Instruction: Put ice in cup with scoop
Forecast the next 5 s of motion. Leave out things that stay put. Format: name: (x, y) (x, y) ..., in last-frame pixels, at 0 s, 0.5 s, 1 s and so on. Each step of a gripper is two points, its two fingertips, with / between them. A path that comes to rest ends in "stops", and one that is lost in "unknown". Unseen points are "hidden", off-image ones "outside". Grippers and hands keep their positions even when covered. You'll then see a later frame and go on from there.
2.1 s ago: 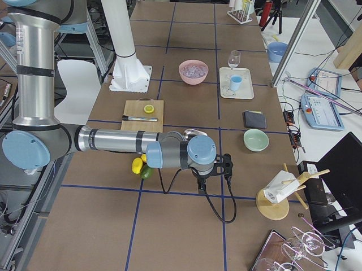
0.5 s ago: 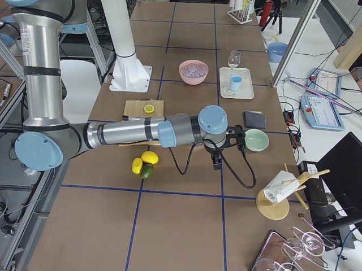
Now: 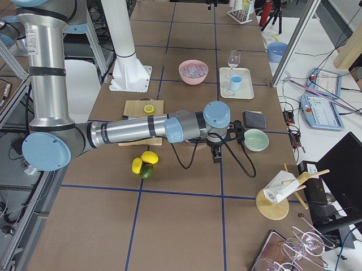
metal scoop: (191, 136) (191, 136) (191, 136) (191, 136) (191, 136) (191, 136) (191, 136) (192, 134) (198, 124) (203, 114) (207, 110)
robot's left gripper: (216, 14)/(208, 16) (213, 25)/(204, 26) (211, 32)/(201, 32) stops
robot's right gripper: (213, 129)/(216, 147) (205, 113)/(205, 128) (191, 114)/(191, 128) (178, 125)/(179, 138) (173, 129)/(174, 141) (172, 132)/(172, 141) (171, 136)/(172, 141) (172, 136)/(172, 139) (178, 126)/(178, 129) (183, 118)/(183, 121) (187, 113)/(188, 116)

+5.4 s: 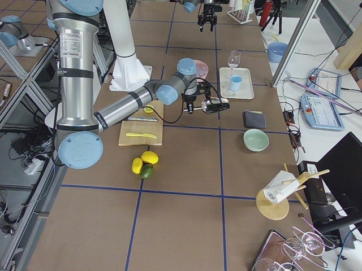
metal scoop: (210, 106) (212, 101) (214, 96) (215, 90) (215, 81) (215, 73) (213, 72) (211, 71) (209, 69) (206, 69) (203, 69)
robot's left gripper: (211, 32)/(201, 33) (211, 32)/(201, 33) (211, 32)/(201, 32) (211, 32)/(201, 32) (211, 32)/(202, 32) (212, 32)/(202, 32) (212, 35)/(201, 36) (207, 46)/(196, 46) (199, 59)/(187, 59) (190, 69)/(178, 68) (194, 68)/(182, 68)
robot's right gripper: (190, 110)/(190, 114) (192, 106)/(193, 109) (194, 102)/(194, 105) (196, 100)/(197, 102) (195, 93)/(196, 95) (198, 85)/(200, 86) (198, 86)/(201, 87) (196, 87)/(199, 88) (197, 80)/(200, 81) (195, 80)/(198, 81) (193, 80)/(196, 80)

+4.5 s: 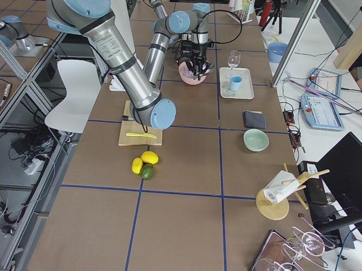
metal scoop: (205, 69) (203, 69) (201, 69) (200, 69) (198, 69) (197, 68) (196, 69) (195, 69) stops
robot's left gripper: (190, 69)/(178, 68) (194, 68)/(183, 68) (197, 67)/(185, 67) stops
robot's right gripper: (194, 80)/(198, 81) (193, 80)/(196, 80) (192, 80)/(195, 81) (192, 80)/(195, 80) (191, 77)/(194, 78) (191, 73)/(194, 73) stops

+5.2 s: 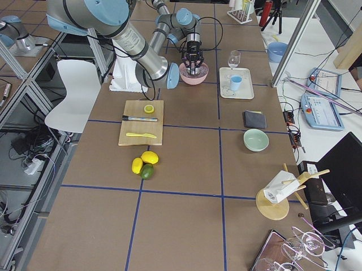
metal scoop: (193, 71) (193, 72) (193, 73) (193, 74) (193, 74) (193, 75) (193, 76) (194, 77) (196, 78) (204, 77) (213, 75)
robot's left gripper: (198, 67)/(186, 66) (198, 66)/(187, 66) (199, 66)/(187, 66) (200, 65)/(189, 65) (201, 64)/(190, 64) (202, 64)/(191, 64) (203, 63)/(191, 64) (203, 63)/(191, 64) (203, 63)/(191, 64) (203, 62)/(191, 63) (205, 55)/(194, 57)
robot's right gripper: (191, 76)/(194, 76) (191, 80)/(194, 80) (190, 84)/(193, 83) (192, 84)/(195, 83) (191, 86)/(194, 86) (191, 87)/(194, 87) (191, 88)/(194, 88) (192, 90)/(195, 90) (193, 89)/(196, 89) (197, 84)/(201, 85) (206, 81)/(210, 82)

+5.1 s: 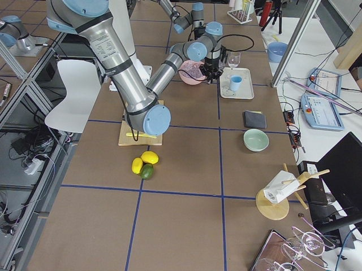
metal scoop: (215, 75) (221, 75) (226, 75) (231, 75) (230, 74) (229, 76) stops
robot's left gripper: (206, 54)/(195, 55) (212, 41)/(203, 43) (219, 19)/(210, 23) (218, 12)/(211, 16) (218, 9)/(212, 13) stops
robot's right gripper: (208, 82)/(211, 83) (211, 82)/(214, 84) (213, 85)/(216, 87) (215, 83)/(217, 85) (214, 82)/(216, 84) (215, 83)/(217, 85) (214, 83)/(216, 85) (213, 80)/(215, 82) stops

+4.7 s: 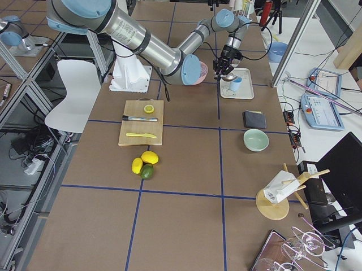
metal scoop: (228, 77) (227, 77) (227, 76) (226, 81) (224, 90) (222, 100) (215, 112) (208, 124) (206, 127) (202, 130) (197, 133)
robot's left gripper: (217, 8)/(212, 12) (217, 8)/(212, 12) (217, 8)/(212, 12) (218, 8)/(213, 12) (219, 7)/(214, 11) (221, 6)/(215, 10) (222, 5)/(216, 9) stops
robot's right gripper: (215, 80)/(217, 81) (215, 79)/(218, 80) (216, 79)/(218, 80) (215, 85)/(217, 86) (211, 96)/(214, 98) (203, 111)/(206, 113) (193, 121)/(195, 124) (186, 131)/(187, 133) (183, 131)/(183, 134) (176, 137)/(176, 140) (172, 137)/(172, 140)

